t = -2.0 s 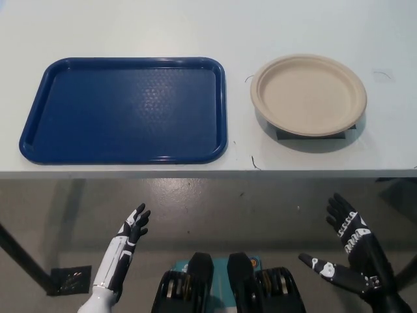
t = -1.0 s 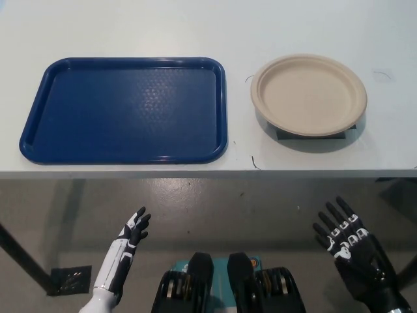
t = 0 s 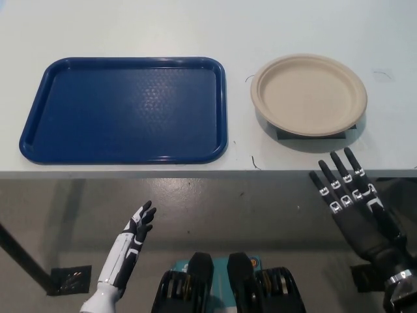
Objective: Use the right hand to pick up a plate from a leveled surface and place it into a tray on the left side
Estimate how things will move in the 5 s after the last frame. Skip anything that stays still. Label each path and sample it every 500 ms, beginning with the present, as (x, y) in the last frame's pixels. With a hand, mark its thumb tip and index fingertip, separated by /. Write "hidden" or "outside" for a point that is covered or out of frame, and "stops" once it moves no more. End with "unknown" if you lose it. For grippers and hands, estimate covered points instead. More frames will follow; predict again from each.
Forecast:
beige paper plate: (309, 95) (309, 95) (309, 95) (309, 95) (309, 94) (308, 92) (309, 92) (309, 92) (308, 91) (301, 89) (293, 88)
left robot hand: (145, 226)/(150, 201) (147, 222)/(152, 195) (146, 220)/(151, 193) (146, 219)/(151, 192) (147, 216)/(152, 189) (147, 212)/(152, 186) (147, 211)/(152, 184) stops
right robot hand: (356, 175)/(346, 148) (353, 166)/(342, 145) (350, 160)/(339, 143) (346, 147)/(336, 132) (337, 141)/(330, 130) (330, 145)/(327, 139) (330, 150)/(329, 144) (329, 150)/(329, 143) (321, 139)/(319, 135) (307, 116)/(305, 124) (297, 110)/(300, 121)

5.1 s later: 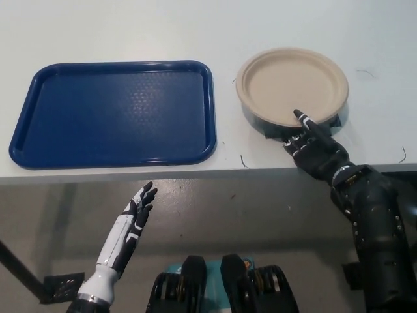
beige paper plate: (292, 87) (292, 93) (324, 107) (313, 128) (256, 97) (173, 82) (147, 84) (124, 85) (121, 91) stops
left robot hand: (147, 209)/(152, 182) (147, 209)/(152, 181) (147, 206)/(152, 179) (145, 204)/(151, 176) (145, 204)/(151, 176) (148, 204)/(154, 175) (152, 205)/(158, 175) (157, 207)/(162, 177) (158, 207)/(162, 178) (159, 207)/(162, 184) (159, 215)/(162, 191)
right robot hand: (295, 110)/(299, 121) (309, 116)/(309, 124) (338, 134)/(338, 142) (329, 164)/(330, 171) (273, 128)/(278, 134) (190, 103)/(203, 106) (157, 101)/(177, 98) (129, 100)/(154, 90) (164, 107)/(184, 81) (252, 195)/(269, 154) (289, 275)/(303, 217)

